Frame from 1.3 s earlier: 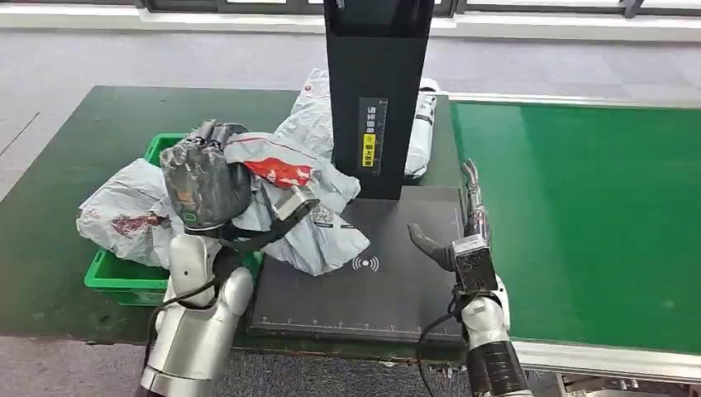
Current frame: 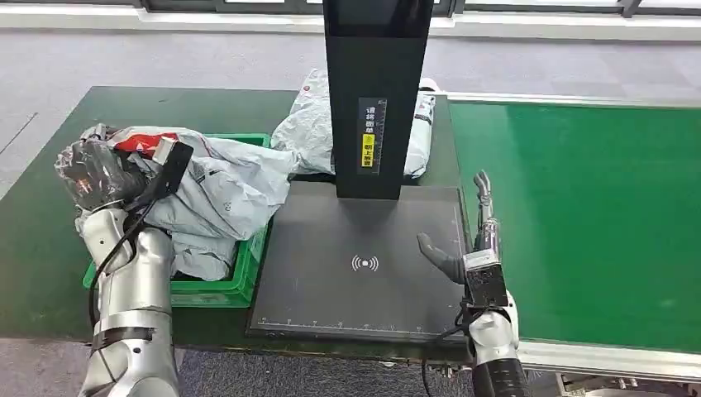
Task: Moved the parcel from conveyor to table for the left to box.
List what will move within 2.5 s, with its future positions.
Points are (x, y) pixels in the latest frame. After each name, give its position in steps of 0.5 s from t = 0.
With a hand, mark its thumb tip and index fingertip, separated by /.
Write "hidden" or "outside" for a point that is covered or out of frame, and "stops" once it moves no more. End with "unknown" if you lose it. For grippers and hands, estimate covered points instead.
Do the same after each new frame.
grey plastic parcel with red print: (202, 182) (164, 180) (152, 184) (159, 188) (158, 185) (149, 182)
left robot hand: (147, 162)/(111, 130) (99, 171)/(60, 144) (84, 181)/(19, 144) (90, 187)/(0, 142) (85, 191)/(0, 157) (79, 195)/(0, 167)

